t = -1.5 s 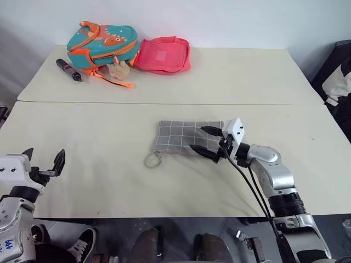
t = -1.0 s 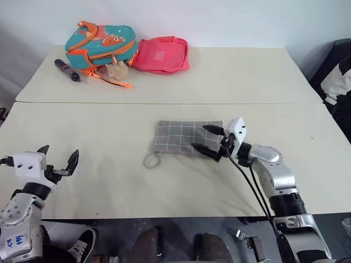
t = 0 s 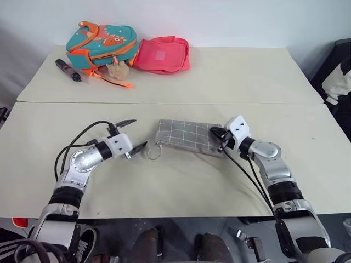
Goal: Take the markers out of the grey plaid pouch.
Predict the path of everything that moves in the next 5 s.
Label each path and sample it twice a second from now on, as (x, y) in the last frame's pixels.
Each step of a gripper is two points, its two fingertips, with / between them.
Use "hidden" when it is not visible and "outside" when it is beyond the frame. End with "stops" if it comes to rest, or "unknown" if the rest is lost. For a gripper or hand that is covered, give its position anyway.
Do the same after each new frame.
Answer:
grey plaid pouch: (190, 138) (190, 137) (190, 136) (188, 131) (185, 124) stops
left gripper: (137, 120)/(148, 141) (148, 124)/(154, 138) (160, 128)/(161, 135) (165, 130)/(165, 133) (167, 132)/(167, 135) (170, 131)/(171, 134) (167, 131)/(168, 134) (168, 128)/(169, 131) (171, 128)/(171, 131) (171, 130)/(172, 133) (168, 130)/(169, 133)
right gripper: (211, 128)/(210, 130) (212, 125)/(208, 129) (214, 121)/(207, 128) (212, 117)/(199, 129) (188, 152)/(175, 166) (169, 146)/(165, 152) (182, 142)/(181, 144) (179, 145)/(173, 151) (174, 147)/(166, 154) (169, 144)/(165, 151) (181, 144)/(180, 146)

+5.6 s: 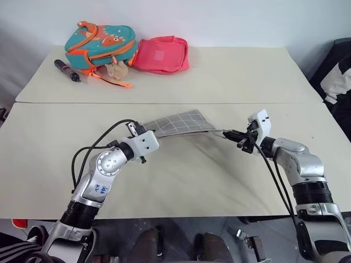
grey plaid pouch: (177, 124) (177, 123) (181, 126) (188, 130) (191, 131) (194, 132) (196, 134) (199, 134) (209, 135) (213, 143) (212, 141)
left gripper: (156, 129)/(157, 131) (154, 129)/(155, 131) (157, 130)/(159, 133) (162, 132)/(163, 135) (169, 136)/(170, 138) (174, 139)/(175, 142) (176, 140)/(178, 143) (180, 138)/(182, 140) (187, 140)/(189, 143) (191, 147)/(192, 150) (192, 145)/(193, 148)
right gripper: (224, 131)/(223, 133) (228, 134)/(222, 140) (210, 133)/(207, 137) (186, 130)/(186, 133) (184, 130)/(184, 136) (185, 131)/(184, 140) (186, 131)/(185, 139) (189, 130)/(188, 138) (198, 128)/(198, 142) (203, 134)/(204, 152) (200, 139)/(201, 145)

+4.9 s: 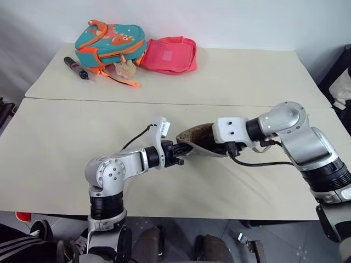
left gripper: (192, 145)/(193, 148) (194, 145)/(195, 148) (195, 146)/(196, 149) (195, 147)/(196, 150) (194, 142)/(195, 145) (196, 139)/(197, 142) (191, 142)/(192, 144) (192, 141)/(193, 143) (193, 142)/(194, 144) stops
right gripper: (201, 139)/(202, 145) (197, 140)/(197, 145) (196, 143)/(196, 147) (196, 142)/(197, 150) (200, 136)/(200, 142) (201, 134)/(202, 142) (203, 134)/(203, 139) (199, 130)/(199, 135) (200, 134)/(200, 139) (201, 138)/(201, 144) (201, 139)/(202, 146)

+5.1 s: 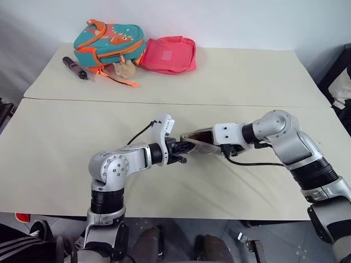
grey plaid pouch: (213, 141) (213, 141) (211, 135) (210, 132) (210, 133) (210, 133) (210, 132) (210, 134) (210, 134) stops
black marker with red cap: hidden hidden (209, 134) (242, 130) (279, 132) (268, 143) (270, 138) (272, 138) (271, 138) hidden hidden
left gripper: (195, 144)/(196, 146) (195, 144)/(196, 146) (191, 141)/(192, 143) (190, 141)/(191, 143) (188, 141)/(189, 143) (188, 141)/(189, 143) (188, 140)/(189, 142) (190, 141)/(191, 143) stops
right gripper: (201, 140)/(202, 146) (202, 138)/(203, 147) (201, 128)/(201, 134) (234, 124)/(232, 129) (270, 124)/(268, 130) (261, 123)/(257, 132) (248, 89)/(245, 95) (213, 128)/(213, 132) (207, 131)/(208, 140) (201, 130)/(203, 142) (195, 131)/(198, 144)

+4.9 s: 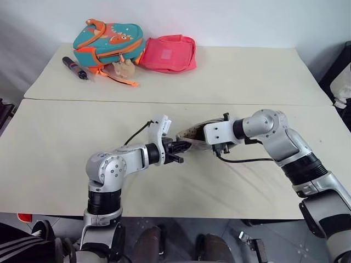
grey plaid pouch: (207, 135) (207, 134) (206, 134) (204, 133) (203, 134) (204, 133) (204, 133) (202, 132) (201, 130) (204, 133) (210, 150)
left gripper: (191, 142)/(192, 145) (190, 142)/(191, 145) (190, 142)/(191, 145) (189, 142)/(190, 144) (189, 142)/(190, 145) (189, 142)/(191, 144) (190, 141)/(191, 144) (189, 142)/(190, 144) (187, 142)/(188, 144) (190, 145)/(192, 147) (195, 159)/(196, 161)
right gripper: (196, 131)/(198, 144) (194, 130)/(196, 144) (193, 130)/(195, 143) (191, 132)/(193, 141) (190, 129)/(192, 145) (191, 130)/(193, 143) (192, 133)/(193, 139) (188, 132)/(190, 141) (188, 129)/(190, 143) (192, 131)/(194, 144) (201, 148)/(203, 153)

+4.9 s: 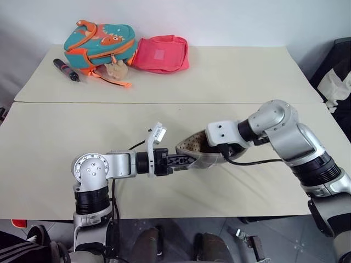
grey plaid pouch: (210, 150) (210, 154) (211, 154) (214, 157) (215, 157) (213, 153) (205, 135) (180, 116) (156, 104) (135, 107) (115, 115)
green highlighter: hidden hidden hidden hidden hidden hidden (203, 128) (214, 131) (234, 142) (235, 143) (229, 142)
left gripper: (195, 158)/(196, 160) (192, 162)/(194, 165) (193, 162)/(195, 164) (196, 162)/(197, 165) (196, 162)/(197, 164) (194, 159)/(195, 161) (183, 139)/(184, 141) (158, 121)/(159, 124) (139, 115)/(140, 117) (123, 120)/(125, 122) (109, 128)/(112, 130)
right gripper: (201, 146)/(203, 152) (201, 155)/(203, 160) (201, 156)/(204, 162) (204, 160)/(207, 165) (203, 159)/(206, 165) (202, 151)/(204, 157) (202, 130)/(202, 136) (213, 127)/(212, 136) (233, 137)/(230, 146) (225, 134)/(220, 146) (209, 128)/(202, 143)

